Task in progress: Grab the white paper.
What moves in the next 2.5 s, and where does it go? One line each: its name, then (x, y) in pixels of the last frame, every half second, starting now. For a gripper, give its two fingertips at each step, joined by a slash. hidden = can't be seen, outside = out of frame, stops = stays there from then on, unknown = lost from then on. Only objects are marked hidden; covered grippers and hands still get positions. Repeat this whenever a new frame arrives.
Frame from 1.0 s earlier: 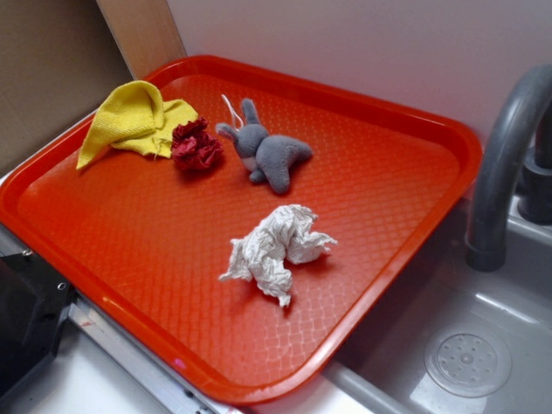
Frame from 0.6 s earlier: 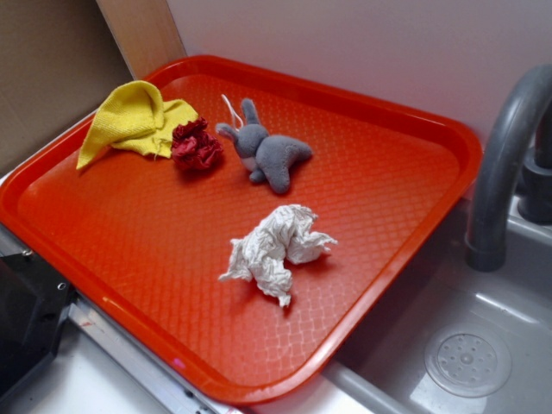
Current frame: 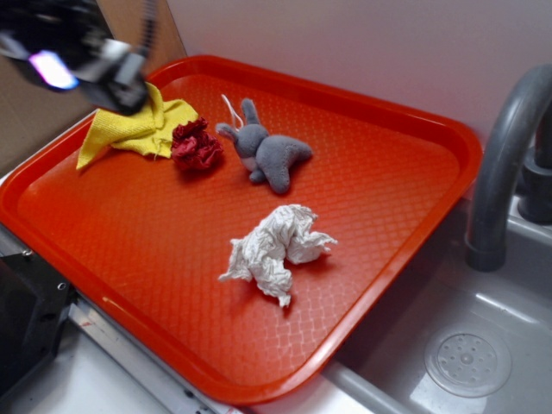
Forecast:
crumpled white paper: (276, 248) (276, 248) (275, 248) (274, 249) (261, 236) (227, 156)
robot's right gripper: (84, 79)/(139, 95) (218, 147)/(274, 175) (260, 206)/(309, 245) (271, 227)/(314, 268) (273, 227)/(292, 249) (244, 151)/(255, 164)

